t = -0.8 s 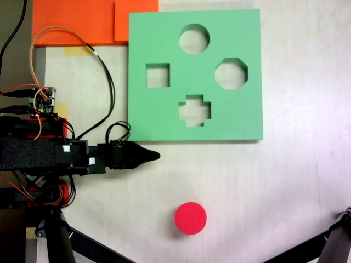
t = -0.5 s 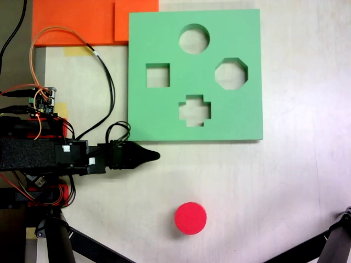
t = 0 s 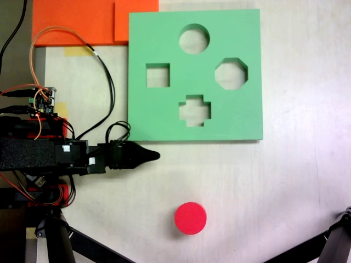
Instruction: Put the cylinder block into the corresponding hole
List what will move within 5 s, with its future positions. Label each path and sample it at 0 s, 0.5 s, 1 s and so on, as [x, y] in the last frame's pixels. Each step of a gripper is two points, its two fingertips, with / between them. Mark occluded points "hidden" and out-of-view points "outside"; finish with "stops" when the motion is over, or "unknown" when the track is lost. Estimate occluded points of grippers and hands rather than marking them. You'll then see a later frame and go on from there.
red cylinder block: [190, 218] [190, 218] [190, 218] [190, 218] [190, 218] [195, 223] [203, 214] [212, 193] [223, 103] [210, 34] [196, 22]
black robot gripper: [158, 156]/[160, 156] [157, 156]/[160, 175] [163, 170]/[143, 202] [169, 185]/[125, 230] [199, 203]/[154, 245] [213, 213]/[183, 249] [219, 201]/[201, 237] [226, 177]/[212, 218] [227, 83]/[234, 122] [205, 15]/[228, 44] [188, 3]/[215, 30]

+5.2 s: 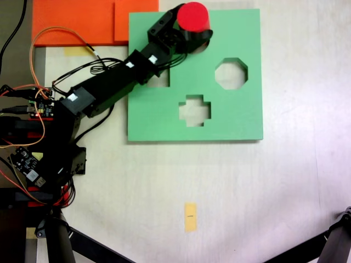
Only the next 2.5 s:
red cylinder block: [194, 24] [191, 33] [194, 36] stops
black robot gripper: [186, 5]/[212, 32] [182, 18]/[207, 44] [185, 21]/[210, 50] [167, 41]/[189, 91] [180, 141]/[186, 158] [160, 163]/[162, 163]

